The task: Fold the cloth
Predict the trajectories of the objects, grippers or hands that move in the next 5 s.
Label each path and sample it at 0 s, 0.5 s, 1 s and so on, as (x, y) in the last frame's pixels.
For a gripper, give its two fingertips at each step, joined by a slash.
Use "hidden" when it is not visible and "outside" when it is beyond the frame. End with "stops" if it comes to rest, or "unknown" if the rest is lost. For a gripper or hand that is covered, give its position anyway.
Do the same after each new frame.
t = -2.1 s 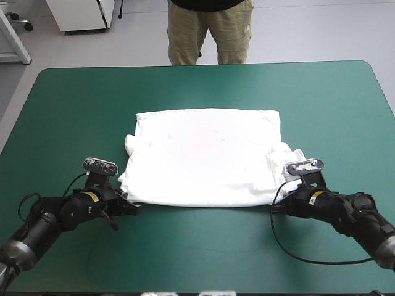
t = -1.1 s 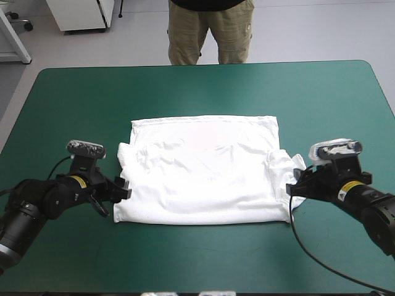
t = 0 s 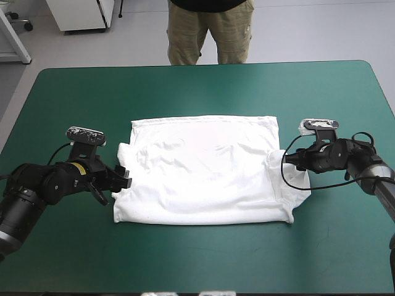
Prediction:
left gripper: (131, 184)/(126, 171) (131, 184)/(125, 172) (129, 185)/(123, 172) (128, 187)/(122, 173) (128, 189)/(122, 176) (128, 192)/(122, 180) (133, 215)/(126, 206) (135, 215)/(130, 209) (138, 216)/(134, 212) (139, 216)/(137, 214) (139, 216)/(137, 214)
right gripper: (284, 160)/(296, 153) (283, 162)/(287, 159) (286, 156)/(288, 153) (256, 164)/(259, 162) (225, 176)/(228, 172) (240, 170)/(246, 156) (275, 208)/(280, 188) (273, 212)/(281, 195) (270, 216)/(282, 203) (267, 219)/(278, 210) (262, 220)/(265, 217)

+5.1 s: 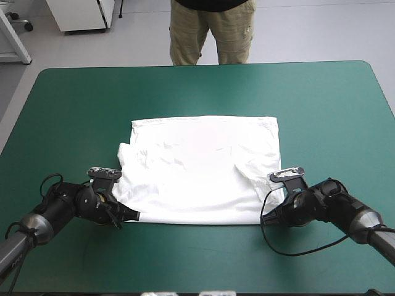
white cloth: (203, 171) (203, 181) (204, 167) (204, 156) (203, 153) stops
left gripper: (139, 216)/(137, 214) (133, 226)/(131, 224) (134, 187)/(131, 185) (143, 144)/(141, 142) (149, 125)/(146, 121) (154, 120)/(150, 113) (201, 145)/(200, 142) (213, 153)/(211, 150) (214, 152)/(212, 150) (214, 152)/(212, 150) (210, 144)/(208, 142)
right gripper: (261, 220)/(264, 218) (276, 231)/(278, 228) (274, 198)/(276, 195) (268, 152)/(270, 149) (266, 128)/(272, 124) (267, 118)/(279, 110) (293, 136)/(311, 125) (286, 143)/(300, 134) (269, 148)/(274, 139) (265, 147)/(268, 143) (259, 137)/(261, 134)

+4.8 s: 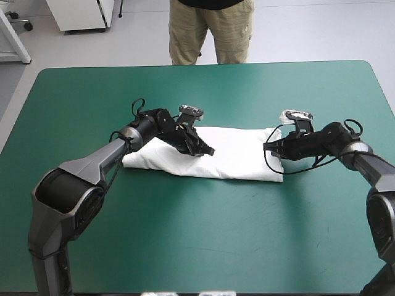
white cloth: (202, 152) (201, 148) (177, 146) (168, 147) (161, 149) (160, 149) (160, 149) (160, 149) (167, 149) (281, 150) (339, 163)
left gripper: (215, 152)/(213, 150) (201, 134)/(198, 131) (118, 109)/(106, 90) (103, 120)/(90, 96) (103, 123)/(89, 100) (106, 124)/(92, 103) (106, 122)/(93, 100) stops
right gripper: (263, 147)/(265, 145) (251, 126)/(253, 123) (181, 132)/(183, 130) (138, 136)/(141, 133) (119, 152)/(121, 148) (144, 126)/(153, 115) (192, 131)/(193, 121) (193, 147)/(199, 135) (201, 151)/(203, 142) (301, 137)/(304, 134) (355, 156)/(357, 153)

